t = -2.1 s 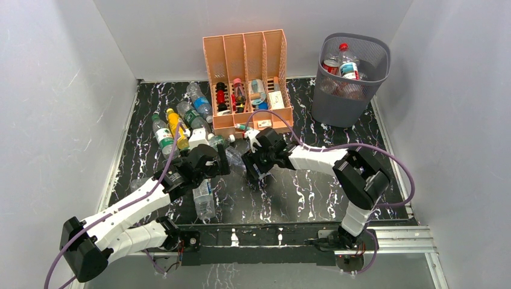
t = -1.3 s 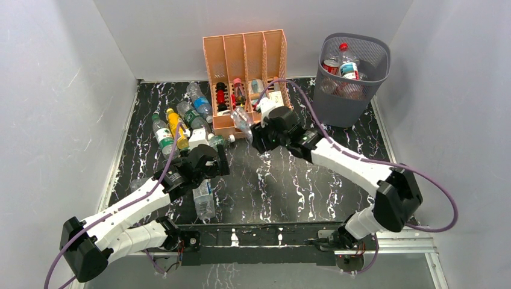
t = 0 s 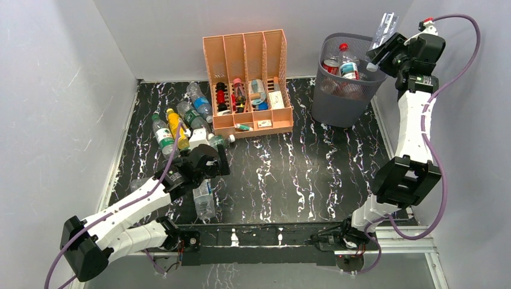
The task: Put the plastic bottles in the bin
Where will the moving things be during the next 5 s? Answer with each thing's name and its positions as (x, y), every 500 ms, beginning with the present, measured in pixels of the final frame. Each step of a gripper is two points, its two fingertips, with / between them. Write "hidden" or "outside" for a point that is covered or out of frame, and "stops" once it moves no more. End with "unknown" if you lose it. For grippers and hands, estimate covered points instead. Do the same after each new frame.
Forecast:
small crumpled clear bottle: (382, 41) (371, 58) hidden hidden (366, 73) stops
square clear bottle with blue and white label: (204, 196) (204, 196) (204, 196) (204, 196) (204, 196) (205, 196) (210, 193) (221, 183) (236, 172) stops
left gripper: (226, 174)/(221, 146) (227, 174)/(222, 146) (228, 174)/(223, 146) (227, 174)/(224, 149) (221, 179)/(213, 165) (216, 186)/(199, 183) (219, 184)/(202, 182) (229, 176)/(213, 171) (243, 170)/(230, 154) stops
right gripper: (369, 57)/(383, 48) (362, 57)/(380, 45) (341, 61)/(360, 47) (302, 82)/(318, 66) (275, 115)/(289, 97) (273, 128)/(285, 109) (270, 134)/(282, 114) (266, 137)/(277, 117) (257, 141)/(270, 120) (245, 146)/(261, 123) (239, 153)/(253, 131)

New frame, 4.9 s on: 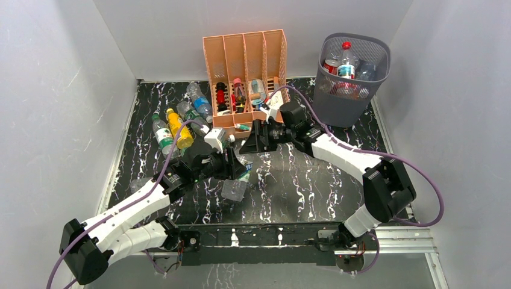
square clear bottle with blue and white label: (238, 172) (238, 173) (238, 173) (239, 172) (265, 128) (309, 78) (338, 55) (349, 56) (350, 66) stops
left gripper: (245, 170)/(232, 152) (245, 171)/(233, 152) (246, 172)/(233, 151) (249, 171)/(235, 148) (243, 165)/(226, 146) (243, 164)/(226, 145) (244, 164)/(227, 145) (244, 165)/(227, 145) (244, 165)/(228, 145) (242, 164)/(227, 144) (238, 162)/(225, 143)
right gripper: (240, 152)/(254, 130) (237, 158)/(247, 138) (238, 159)/(246, 140) (241, 156)/(247, 137) (268, 114)/(280, 97) (316, 67)/(331, 55) (351, 45)/(366, 51) (361, 47)/(376, 58) (361, 48)/(380, 65) (356, 54)/(374, 69) (347, 61)/(365, 73)

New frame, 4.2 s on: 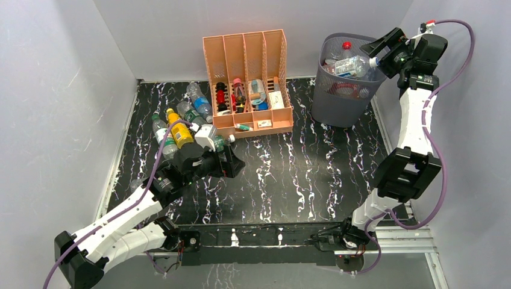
yellow bottle: (179, 129) (178, 128) (177, 127) (177, 127) (176, 126) (175, 125) (175, 124) (174, 123) stops
left gripper: (244, 165)/(228, 145) (240, 163)/(226, 144) (237, 161)/(225, 142) (233, 159)/(223, 141) (229, 158)/(222, 139) (225, 156)/(220, 137) (221, 154)/(219, 136) (217, 152)/(218, 134) (213, 150)/(216, 133) (209, 148)/(215, 131) (206, 146)/(213, 130)
right gripper: (361, 49)/(380, 66) (353, 56)/(371, 71) (345, 64)/(362, 75) (336, 72)/(354, 79) (328, 79)/(345, 83) (320, 87)/(336, 88) (312, 95)/(327, 92) (304, 102)/(318, 96) (296, 110)/(310, 101) (287, 118)/(301, 105) (279, 125)/(292, 109)

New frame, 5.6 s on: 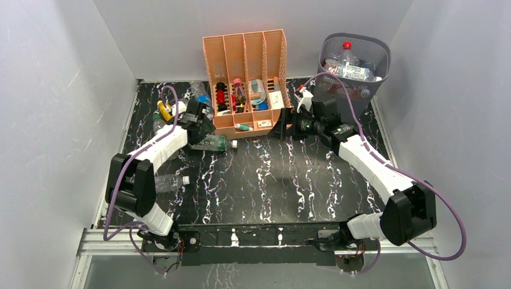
green-tinted bottle with white cap: (211, 143) (210, 145) (209, 160) (220, 170) (231, 169) (238, 162) (244, 157) (249, 152) (273, 116) (325, 40) (330, 37)
left gripper: (201, 144)/(212, 128) (194, 148)/(201, 134) (196, 161)/(206, 149) (210, 167)/(220, 156) (223, 165)/(232, 155) (239, 153)/(226, 136) (247, 147)/(228, 128) (252, 141)/(230, 122) (244, 141)/(222, 119) (229, 151)/(215, 124) (222, 156)/(214, 133)
right gripper: (270, 134)/(282, 114) (269, 135)/(281, 115) (265, 141)/(277, 120) (261, 146)/(273, 125) (257, 149)/(270, 127) (252, 156)/(266, 134) (248, 161)/(261, 140) (245, 166)/(256, 145) (264, 133)/(277, 115) (309, 60)/(328, 50) (311, 59)/(331, 47)

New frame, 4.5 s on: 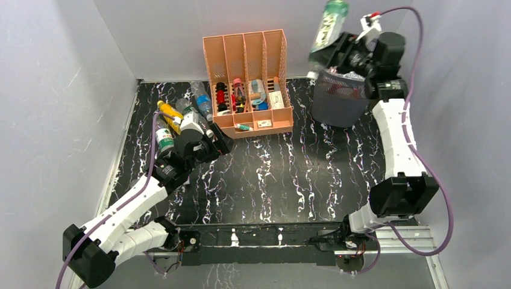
unlabelled clear bottle with white cap: (165, 184) (165, 184) (165, 184) (165, 184) (165, 184) (165, 184) (165, 184) (167, 180) (174, 170) (202, 148) (234, 140)
left gripper: (228, 152)/(215, 125) (222, 156)/(214, 133) (215, 161)/(214, 142) (208, 165)/(213, 151) (192, 182)/(206, 161) (184, 188)/(198, 168) (182, 190)/(193, 172) (184, 186)/(193, 170) (190, 179)/(198, 164) (211, 173)/(220, 165) (242, 169)/(233, 155)
right gripper: (311, 57)/(330, 47) (311, 59)/(331, 47) (312, 61)/(332, 48) (312, 63)/(333, 48) (292, 83)/(312, 66) (282, 97)/(300, 78) (279, 104)/(297, 85) (278, 107)/(296, 88) (276, 111)/(294, 91) (253, 124)/(268, 103) (239, 128)/(254, 107)

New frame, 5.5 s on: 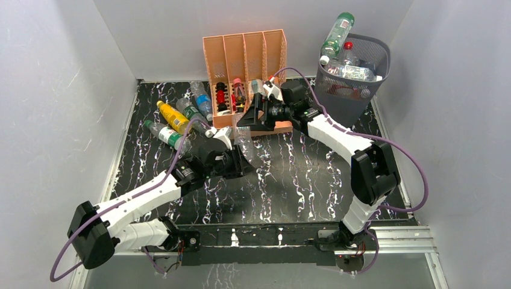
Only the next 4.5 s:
unlabelled clear bottle with white cap: (245, 141) (252, 139) (262, 116) (323, 70) (357, 47) (363, 49) stops
left gripper: (254, 170)/(243, 154) (257, 167)/(246, 150) (260, 163)/(247, 139) (260, 159)/(246, 134) (266, 155)/(255, 128) (274, 152)/(266, 124) (283, 135)/(277, 106) (271, 127)/(266, 99) (247, 129)/(242, 101) (230, 131)/(226, 103)
right gripper: (237, 125)/(252, 105) (239, 130)/(250, 110) (249, 104)/(262, 83) (322, 54)/(335, 34) (356, 33)/(371, 17) (354, 23)/(389, 23) (348, 33)/(376, 16) (319, 61)/(341, 35) (274, 96)/(298, 73) (244, 121)/(268, 99)

